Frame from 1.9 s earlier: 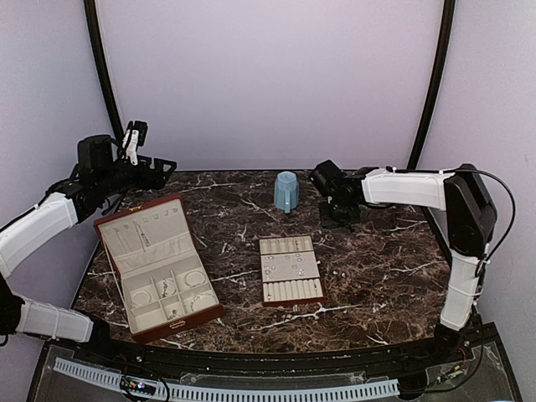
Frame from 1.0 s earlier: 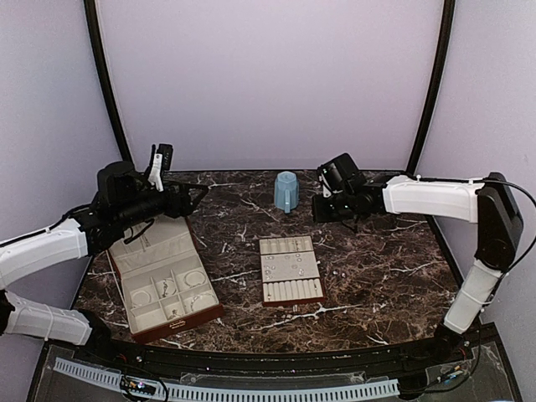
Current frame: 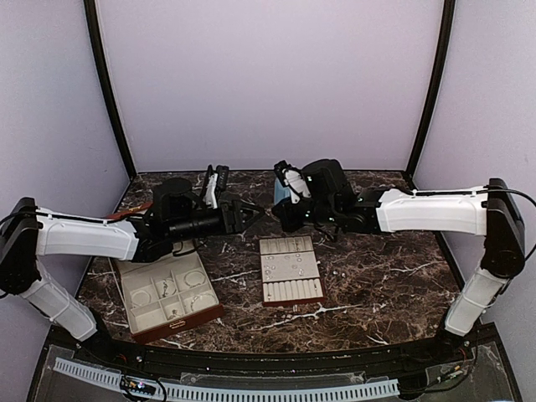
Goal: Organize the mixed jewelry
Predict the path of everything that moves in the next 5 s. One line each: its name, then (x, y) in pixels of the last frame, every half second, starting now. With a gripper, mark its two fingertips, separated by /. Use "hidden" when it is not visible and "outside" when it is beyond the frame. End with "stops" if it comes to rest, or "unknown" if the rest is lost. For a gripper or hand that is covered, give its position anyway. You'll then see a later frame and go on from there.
gold ring: (271, 213) hidden hidden hidden (260, 203) (262, 202) (263, 202) (262, 202) (273, 207) (298, 270) hidden
robot's left gripper: (252, 213)/(264, 211) (255, 217)/(263, 215) (258, 214)/(260, 213) (259, 215)/(260, 214) (257, 207)/(257, 207) (259, 203)/(259, 203) (259, 203)/(259, 204) (259, 203)/(259, 203) (245, 192)/(253, 200) (173, 141)/(190, 144) (149, 160)/(169, 160)
robot's right gripper: (273, 211)/(273, 211) (265, 213)/(266, 213) (263, 212)/(263, 212) (265, 213)/(266, 212) (278, 192)/(289, 190) (270, 206)/(273, 206) (265, 204)/(265, 204) (264, 204)/(264, 204) (274, 208)/(274, 208) (300, 271)/(301, 271) (313, 283)/(314, 283)

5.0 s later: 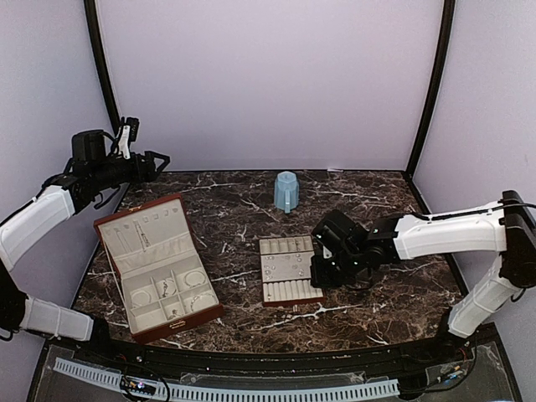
robot's right gripper: (313, 282)/(313, 282) (313, 282)/(313, 282) (311, 286)/(312, 286) (309, 289)/(310, 289) (304, 285)/(311, 285) (307, 281)/(308, 281) (309, 283)/(309, 283) (308, 285)/(308, 285) (307, 285)/(307, 285) (305, 289)/(305, 289) (299, 263)/(309, 262)

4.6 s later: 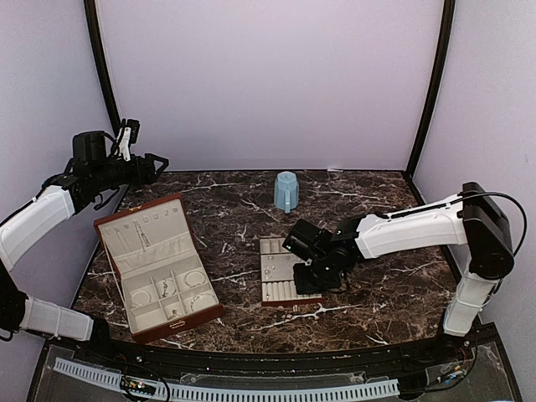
gold ring: hidden hidden (329, 237) (329, 237) (329, 237) (329, 237) (329, 237) hidden (293, 198) (279, 206) (277, 209)
robot's left gripper: (147, 161)/(167, 162) (141, 155)/(162, 157) (140, 155)/(161, 156) (139, 155)/(161, 157) (139, 155)/(161, 157) (139, 155)/(161, 157) (138, 154)/(160, 156) (149, 155)/(168, 161) (231, 184)/(242, 210) (265, 198)/(271, 221) (274, 203)/(275, 216)
robot's right gripper: (305, 289)/(305, 289) (305, 250)/(318, 249) (323, 223)/(331, 223) (322, 232)/(325, 232) (324, 232)/(327, 232) (326, 235)/(329, 235) (327, 235)/(327, 235) (324, 215)/(324, 215) (292, 192)/(292, 192) (279, 203)/(279, 203) (276, 208)/(276, 208)

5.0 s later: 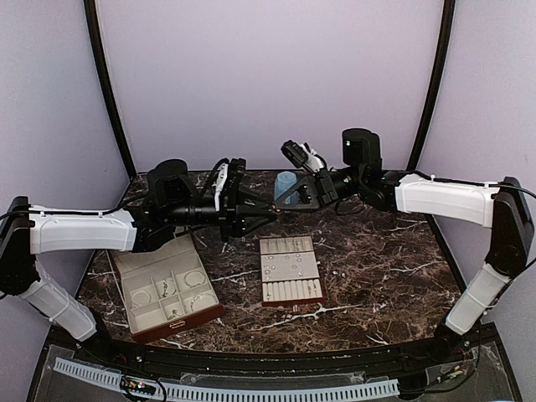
gold ring: (276, 209) (275, 209) (275, 209) (268, 209) (261, 224) (259, 229) (259, 231) (259, 231) (270, 229) (301, 269) (306, 286)
robot's left gripper: (274, 204)/(276, 217) (276, 212)/(276, 217) (276, 218)/(276, 219) (262, 217)/(262, 217) (261, 235)/(261, 236) (260, 238)/(260, 239) (260, 239)/(260, 240) (260, 240)/(260, 241) (258, 226)/(259, 236) (199, 161)/(215, 171) (151, 173)/(173, 173)
robot's right gripper: (276, 208)/(276, 208) (275, 207)/(275, 207) (276, 208)/(275, 209) (288, 189)/(291, 191) (263, 217)/(268, 213) (261, 232)/(264, 229) (261, 233)/(262, 232) (261, 234)/(261, 233) (273, 226)/(274, 225) (304, 267)/(306, 267) (306, 288)/(307, 288)

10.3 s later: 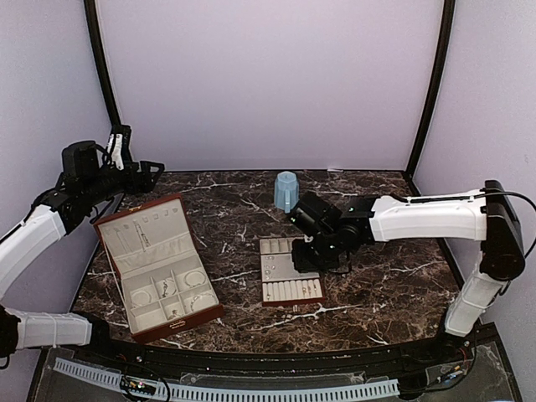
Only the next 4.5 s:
robot's left gripper: (138, 165)/(163, 167) (126, 168)/(153, 167) stops
robot's right gripper: (296, 267)/(304, 267) (330, 254)/(343, 255) (335, 266)/(344, 264) (332, 267)/(337, 266) (334, 269)/(337, 268) (335, 269)/(339, 267) (343, 269)/(349, 268) (343, 271)/(346, 271) stops

